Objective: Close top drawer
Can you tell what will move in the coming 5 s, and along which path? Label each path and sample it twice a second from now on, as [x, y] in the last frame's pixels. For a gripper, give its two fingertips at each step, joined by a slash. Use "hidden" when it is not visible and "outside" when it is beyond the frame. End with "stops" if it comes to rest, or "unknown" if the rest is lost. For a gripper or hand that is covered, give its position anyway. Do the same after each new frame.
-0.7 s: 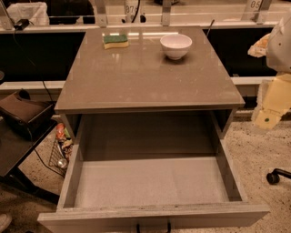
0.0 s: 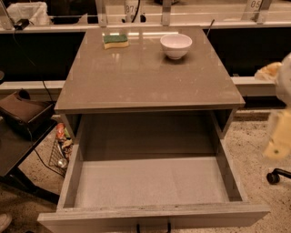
gray drawer with black handle: [151, 174] [151, 174] [151, 174] [151, 174] [151, 174] [151, 174] [151, 168] [150, 159] [150, 152] [149, 139] [148, 123]
robot gripper with yellow fingers: [255, 75]/[259, 78] [261, 149]/[263, 154] [266, 223]/[268, 229] outside outside [226, 223]/[227, 228] [221, 216]/[222, 222] [212, 204]/[215, 212] [208, 193]/[210, 201] [208, 184]/[210, 192] [207, 170]/[209, 177]

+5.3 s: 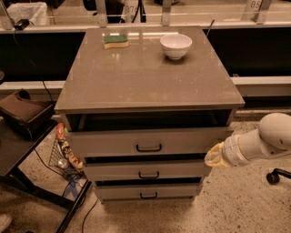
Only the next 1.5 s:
robot gripper with yellow fingers: [205, 159]/[206, 164] [202, 153]/[204, 158] [200, 147]/[202, 152] [198, 142]/[200, 147]

